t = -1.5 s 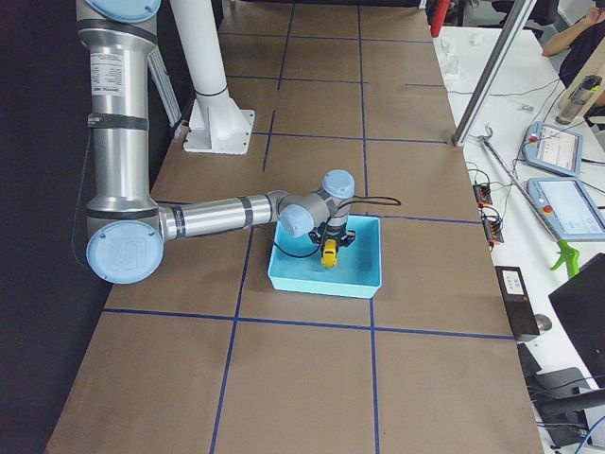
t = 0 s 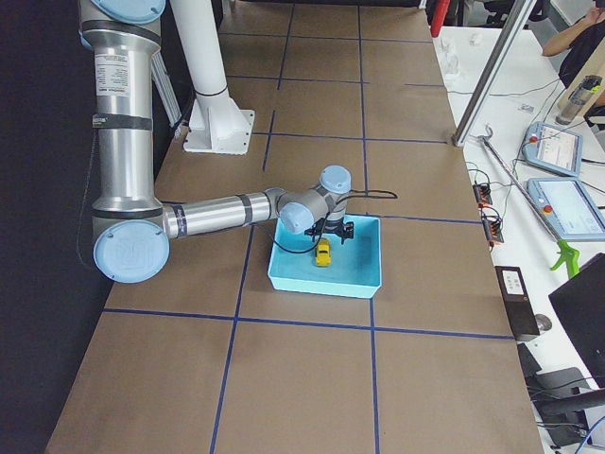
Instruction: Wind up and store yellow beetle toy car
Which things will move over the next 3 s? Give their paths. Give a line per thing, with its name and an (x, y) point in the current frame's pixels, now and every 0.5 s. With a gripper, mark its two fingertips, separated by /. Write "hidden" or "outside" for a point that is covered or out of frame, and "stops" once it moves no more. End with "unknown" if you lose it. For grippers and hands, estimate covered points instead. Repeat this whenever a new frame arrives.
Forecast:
robot's right gripper: (315, 240)/(341, 243) (324, 229)/(352, 233) (340, 234)/(367, 251) (347, 246)/(355, 276) (332, 281)/(330, 314) (333, 292)/(326, 325) (335, 295)/(328, 328)

